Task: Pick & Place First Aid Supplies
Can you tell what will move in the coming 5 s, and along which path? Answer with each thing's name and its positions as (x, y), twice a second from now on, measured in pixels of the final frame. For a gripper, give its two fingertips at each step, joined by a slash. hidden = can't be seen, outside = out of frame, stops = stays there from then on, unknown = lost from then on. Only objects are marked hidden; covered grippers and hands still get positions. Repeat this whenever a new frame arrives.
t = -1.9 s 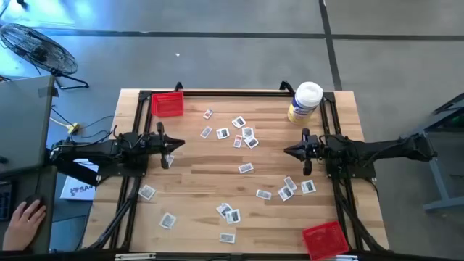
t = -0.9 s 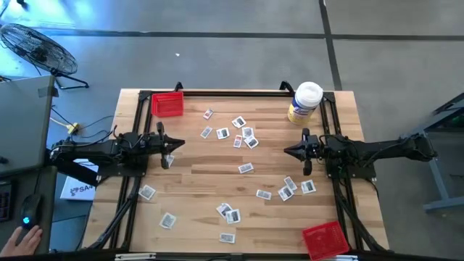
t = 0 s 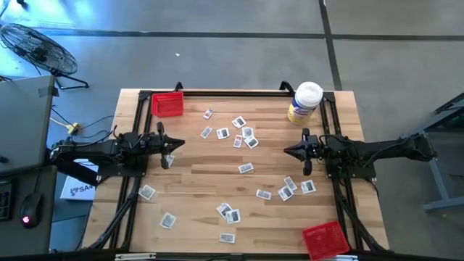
robot's left gripper: (185, 142)/(185, 143) (187, 145)/(187, 146) (188, 153)/(189, 153) (190, 148)/(190, 148) (181, 150)/(181, 150) (183, 159)/(184, 159) (174, 155)/(178, 157) (171, 155)/(176, 157) (169, 157)/(174, 158) (170, 159)/(171, 159) (171, 156)/(171, 156)

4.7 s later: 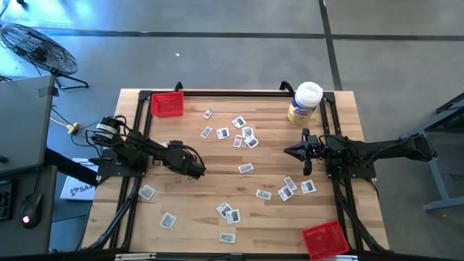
robot's left gripper: (169, 159)/(170, 159) (177, 151)/(177, 151) (181, 142)/(181, 142) (185, 146)/(190, 147) (182, 150)/(187, 151) (182, 152)/(182, 152) (182, 152)/(182, 152) (182, 146)/(182, 146) (185, 120)/(185, 120) (168, 100)/(168, 100) (170, 107)/(171, 107)

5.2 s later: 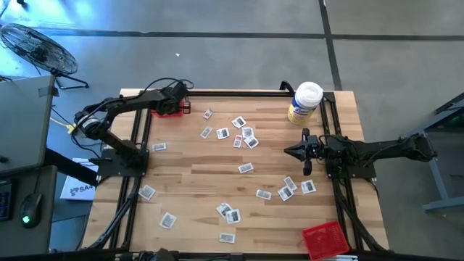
robot's left gripper: (171, 108)/(175, 108) (173, 127)/(177, 129) (162, 147)/(167, 148) (163, 145)/(168, 146) (162, 146)/(166, 147) (164, 146)/(164, 146) (185, 145)/(185, 145) (161, 148)/(165, 149) (160, 151)/(166, 152) (162, 150)/(168, 151) (170, 144)/(176, 144)

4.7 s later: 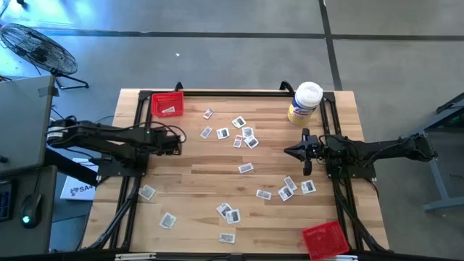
robot's left gripper: (164, 148)/(169, 148) (170, 144)/(175, 143) (171, 142)/(177, 141) (171, 142)/(176, 142) (173, 142)/(173, 142) (171, 133)/(171, 133) (165, 100)/(165, 100) (166, 102)/(166, 102) (167, 105)/(170, 105) (185, 101)/(191, 102) (213, 108)/(218, 110)

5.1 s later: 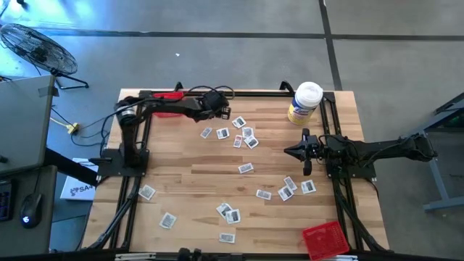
robot's left gripper: (212, 107)/(218, 108) (211, 108)/(217, 108) (215, 112)/(218, 113) (219, 120)/(222, 121) (217, 121)/(220, 122) (215, 123)/(218, 124) (216, 124)/(216, 124) (219, 111)/(219, 111) (184, 92)/(184, 92) (156, 95)/(156, 95) (168, 105)/(168, 105)

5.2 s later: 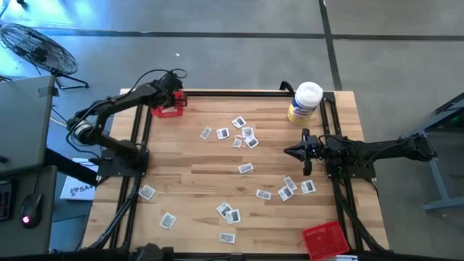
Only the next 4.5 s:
robot's left gripper: (171, 101)/(171, 101) (171, 103)/(175, 103) (173, 104)/(177, 104) (195, 127)/(198, 130) (205, 128)/(209, 130) (203, 122)/(207, 123) (206, 124)/(210, 126) (205, 126)/(209, 128) (201, 130)/(201, 130) (203, 123)/(203, 123)

